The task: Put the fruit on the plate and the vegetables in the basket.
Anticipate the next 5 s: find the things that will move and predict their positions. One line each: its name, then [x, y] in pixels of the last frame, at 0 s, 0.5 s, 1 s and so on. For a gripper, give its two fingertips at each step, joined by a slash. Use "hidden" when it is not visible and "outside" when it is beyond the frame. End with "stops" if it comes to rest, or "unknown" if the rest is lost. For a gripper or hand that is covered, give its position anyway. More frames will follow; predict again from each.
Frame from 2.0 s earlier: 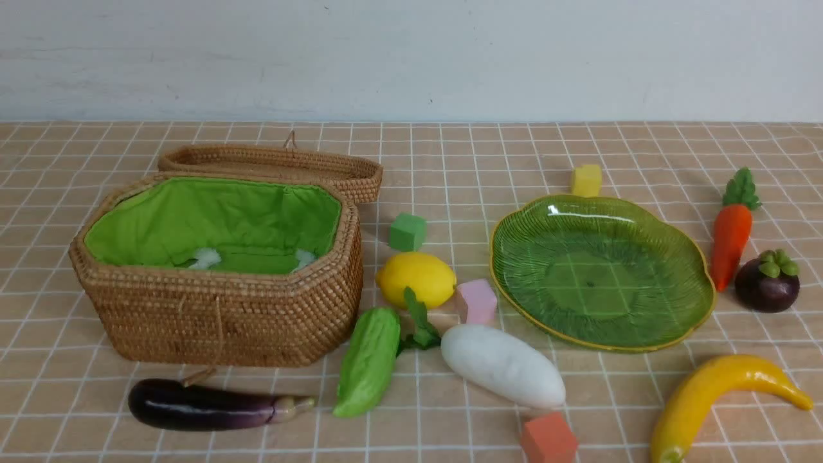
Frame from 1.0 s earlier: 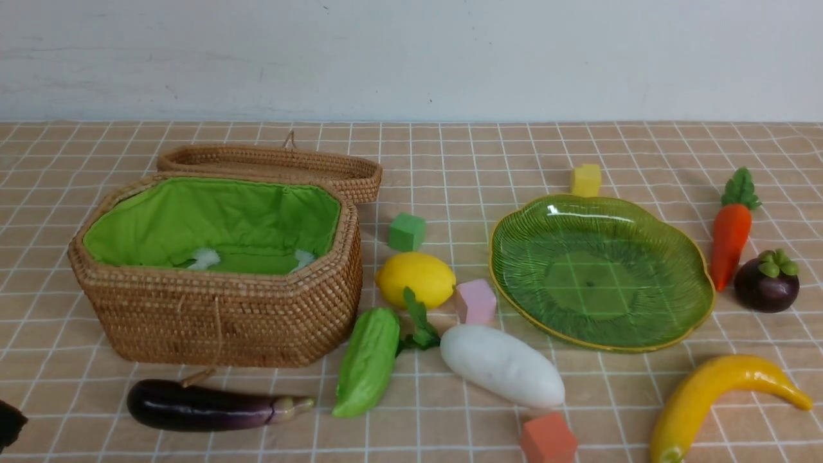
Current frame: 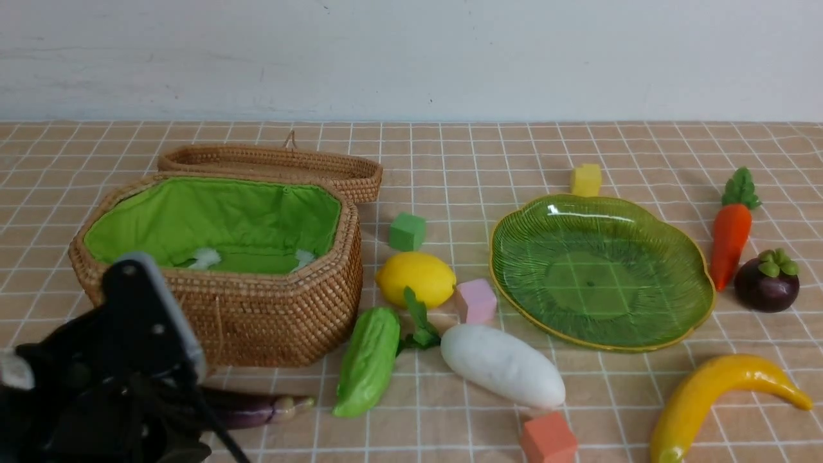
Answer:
purple eggplant: [213, 406] [218, 326] [222, 245] [226, 165] [243, 246] hidden [247, 262] [247, 262] [247, 262] hidden hidden
green cucumber: [368, 361] [368, 361] [368, 361] [368, 361] [368, 361] hidden [368, 361] [368, 365] [367, 350] [352, 237] hidden
robot's left gripper: [191, 450]/[195, 462] [229, 386]/[232, 452] [213, 444]/outside [218, 155]/[236, 198] [196, 157]/[234, 218] [378, 413]/[380, 415] [344, 368]/[410, 396] [345, 377]/[387, 395] [357, 395]/[400, 415] [247, 200]/[273, 246] [172, 188]/[200, 236]

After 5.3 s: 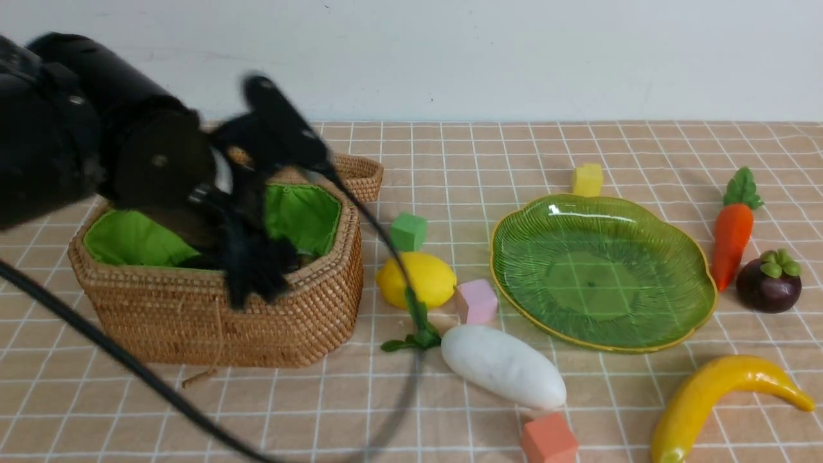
white radish with leaves: [494, 361] [494, 361] [489, 365] [483, 370] [477, 376] [472, 374] [312, 203] [244, 203] [222, 236] stops
robot's left gripper: [253, 222]/[290, 279] [477, 318]/[483, 353] [526, 351]/[512, 400] [523, 351]/[511, 398] [513, 358]/[502, 406] [506, 377]/[499, 429] [368, 155]/[379, 216] [250, 150]/[280, 208] [422, 227]/[434, 249] [433, 224]/[442, 282] [420, 260]/[427, 309]

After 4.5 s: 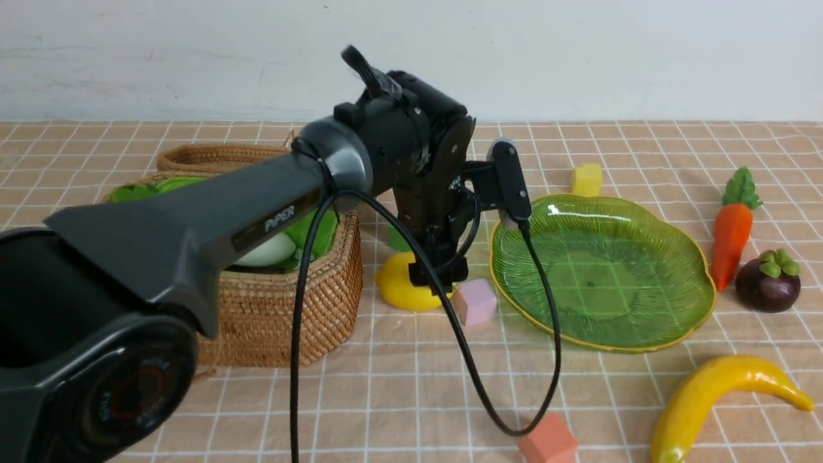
yellow lemon: [417, 280] [408, 282] [433, 258] [545, 272] [624, 278] [643, 277] stops
yellow banana: [716, 394] [716, 394] [716, 394] [716, 394] [716, 394] [716, 394] [722, 388] [720, 309] [556, 232] [566, 271] [566, 271]
robot's left gripper: [433, 224]/[442, 282] [420, 260]/[427, 309] [450, 227]/[473, 273] [597, 217]/[642, 253] [597, 220]/[635, 247] [426, 162]/[426, 162] [290, 351]/[290, 351] [215, 336]/[215, 336] [269, 214]/[269, 214] [269, 215]/[269, 215] [268, 223]/[268, 223]
robot's right gripper: outside outside outside outside outside [713, 414]/[768, 429] [650, 436]/[696, 449] [678, 357]/[716, 363] [529, 270]/[555, 273] [605, 218]/[663, 221] [715, 213]/[760, 226]

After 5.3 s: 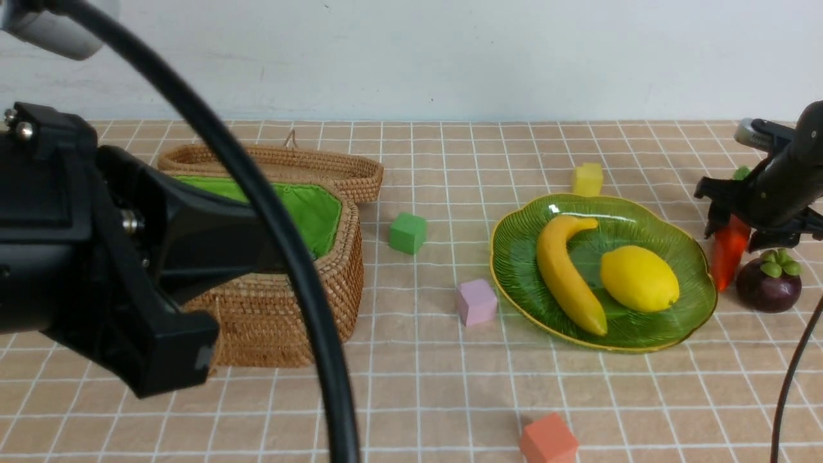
orange carrot: [733, 232] [538, 235] [343, 238] [227, 244] [229, 252] [231, 260] stops
dark purple mangosteen: [768, 283] hidden hidden hidden hidden [768, 283] [730, 269] [693, 255] [640, 248] [598, 243] [602, 232]
robot's left gripper: [272, 236]/[272, 236] [189, 214]/[189, 214] [75, 272]/[76, 272] [75, 266]/[77, 267] [178, 246]/[180, 248] [209, 248]/[212, 250] [216, 253]/[220, 255] [213, 261]/[217, 264] [213, 255]/[217, 259] [181, 236]/[186, 240] outside
robot's right gripper: [704, 233]/[745, 246] [693, 162]/[726, 170] [251, 160]/[279, 140] [232, 167]/[278, 129] [722, 127]/[730, 126] [748, 269]/[816, 283] [726, 292]/[779, 302] [738, 274]/[795, 285] [592, 252]/[640, 253] [600, 228]/[650, 228] [811, 385]/[812, 385]

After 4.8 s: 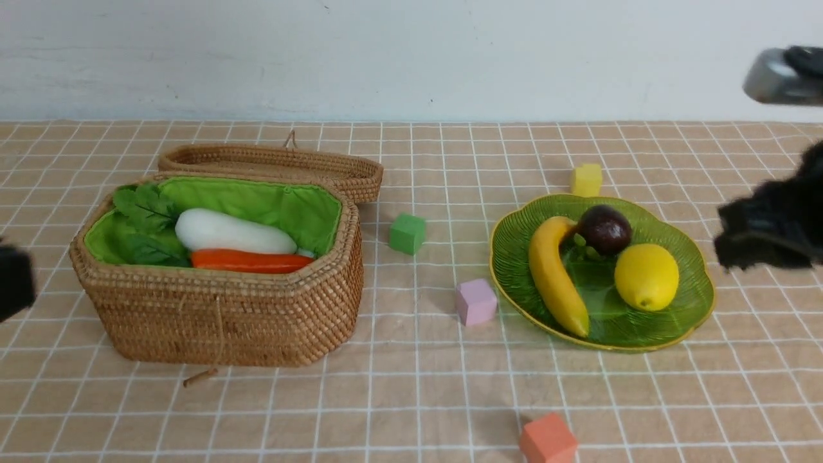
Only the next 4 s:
robot's left gripper: [18, 281]/[18, 281] outside outside outside outside outside [24, 461]/[25, 461] outside outside
robot's right gripper: [717, 256]/[733, 255] outside outside outside outside stops

